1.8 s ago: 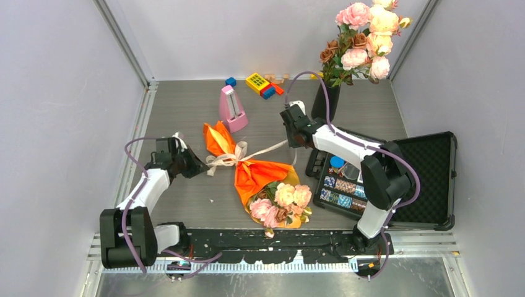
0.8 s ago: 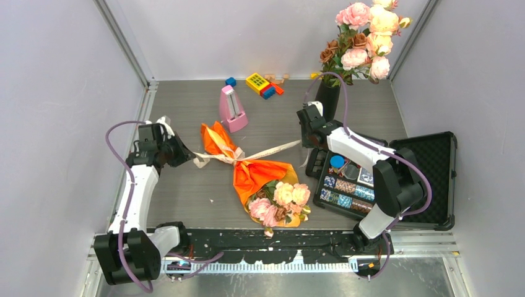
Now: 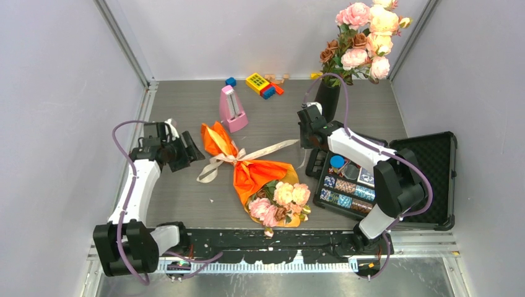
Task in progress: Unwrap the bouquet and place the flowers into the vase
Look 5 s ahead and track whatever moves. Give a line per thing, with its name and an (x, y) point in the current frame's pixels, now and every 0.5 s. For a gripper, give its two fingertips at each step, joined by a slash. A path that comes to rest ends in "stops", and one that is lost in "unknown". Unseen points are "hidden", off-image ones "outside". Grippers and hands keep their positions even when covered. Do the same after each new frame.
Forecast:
robot's left gripper: (190, 164)/(204, 157) (221, 160)/(236, 156) (211, 162)/(226, 152) (214, 160)/(227, 150) (214, 159)/(225, 151) (230, 149)/(242, 146) (204, 149)/(222, 144) (228, 153)/(238, 149) (236, 155)/(244, 152) (243, 153)/(244, 152) (241, 155)/(242, 155)
robot's right gripper: (307, 144)/(307, 144) (301, 145)/(304, 145) (271, 147)/(289, 142) (240, 174)/(251, 167) (249, 179)/(249, 179) (248, 181)/(248, 181) (248, 181)/(248, 181) (248, 181)/(248, 181) (248, 181)/(248, 181) (248, 181)/(248, 181) (253, 165)/(267, 160)

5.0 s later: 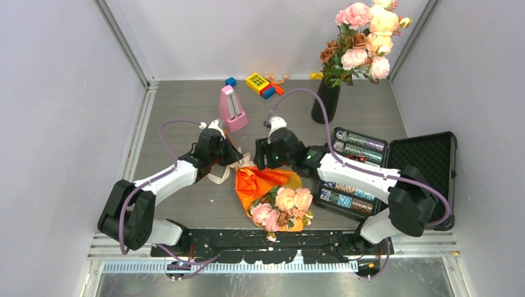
cream ribbon: (247, 163) (249, 163) (249, 163) (247, 160) (245, 156) (245, 156) (241, 155) (237, 154) (233, 153) (221, 150) (210, 146)
robot's left gripper: (241, 156)/(242, 155) (241, 156)/(242, 155) (242, 156)/(243, 156) (230, 146)/(231, 146) (217, 142)/(218, 142) (208, 140)/(209, 139) (192, 138)/(192, 138) (172, 139)/(172, 138) (144, 130)/(145, 130) (126, 112)/(126, 111) (103, 84)/(104, 83)
robot's right gripper: (256, 160)/(270, 156) (290, 151)/(306, 154) (298, 159)/(306, 160) (311, 152)/(311, 152) (319, 147)/(319, 147) stops

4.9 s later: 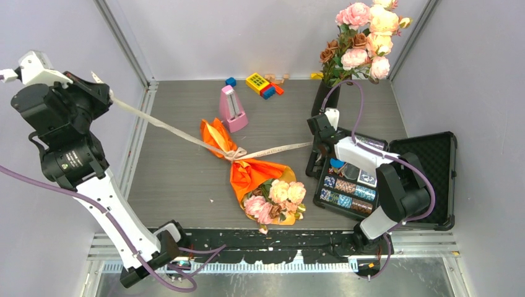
cream ribbon: (210, 146) (209, 147) (211, 151) (215, 154) stops
robot's left gripper: (104, 84)/(104, 84) (82, 81)/(83, 81) (124, 140)/(140, 126) (180, 160)/(193, 149) (220, 164)/(232, 155) (222, 161)/(231, 154) (227, 160)/(231, 157) (228, 155)/(232, 153) (233, 145)/(233, 145) stops
robot's right gripper: (323, 146)/(323, 146) (323, 146)/(323, 146) (313, 144)/(324, 145) (294, 147)/(309, 147) (275, 167)/(286, 165) (273, 169)/(283, 167) (274, 168)/(284, 166) (276, 169)/(285, 167) (276, 167)/(285, 165) (263, 158)/(275, 155) (247, 152)/(255, 149)

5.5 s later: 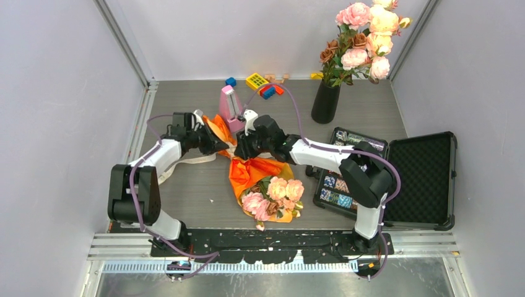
robot's right gripper: (235, 154)/(240, 150) (230, 160)/(236, 154) (229, 155)/(235, 148) (231, 158)/(236, 153) (236, 153)/(236, 153) (238, 154)/(238, 154) (241, 156)/(243, 154) (222, 153)/(230, 145) (224, 161)/(234, 152) (225, 150)/(234, 144) (220, 148)/(227, 142)

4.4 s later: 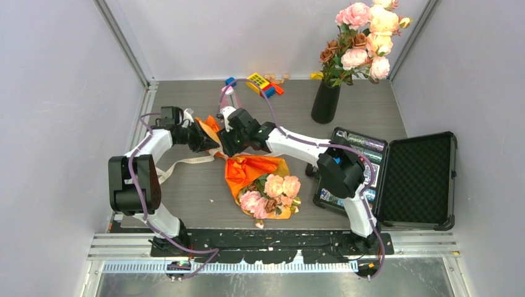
robot's right gripper: (225, 152)/(235, 145) (220, 147)/(228, 141) (227, 148)/(227, 148) (243, 138)/(244, 138) (240, 143)/(252, 139) (225, 148)/(238, 144) (222, 147)/(233, 145) (232, 140)/(232, 140) (254, 129)/(254, 129) (272, 116)/(274, 115) (280, 109)/(291, 105)

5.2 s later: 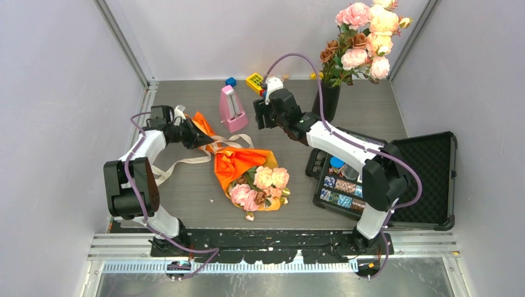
cream ribbon: (203, 157) (203, 157) (203, 157) (203, 157) (205, 154) (211, 154) (215, 152) (208, 157) (199, 165) (195, 176) (198, 180)
robot's left gripper: (213, 140)/(213, 140) (213, 140)/(213, 140) (213, 140)/(213, 140) (213, 140)/(213, 139) (211, 139)/(212, 139) (210, 140)/(212, 138) (199, 139)/(209, 130) (192, 139)/(202, 129) stops
robot's right gripper: (257, 119)/(271, 114) (224, 149)/(235, 142) (219, 144)/(229, 136) (223, 145)/(224, 144) (251, 128)/(251, 128) (285, 128)/(285, 128) (293, 96)/(293, 96) (243, 132)/(243, 132) (206, 168)/(206, 168) (202, 208)/(203, 207) (215, 186)/(226, 173)

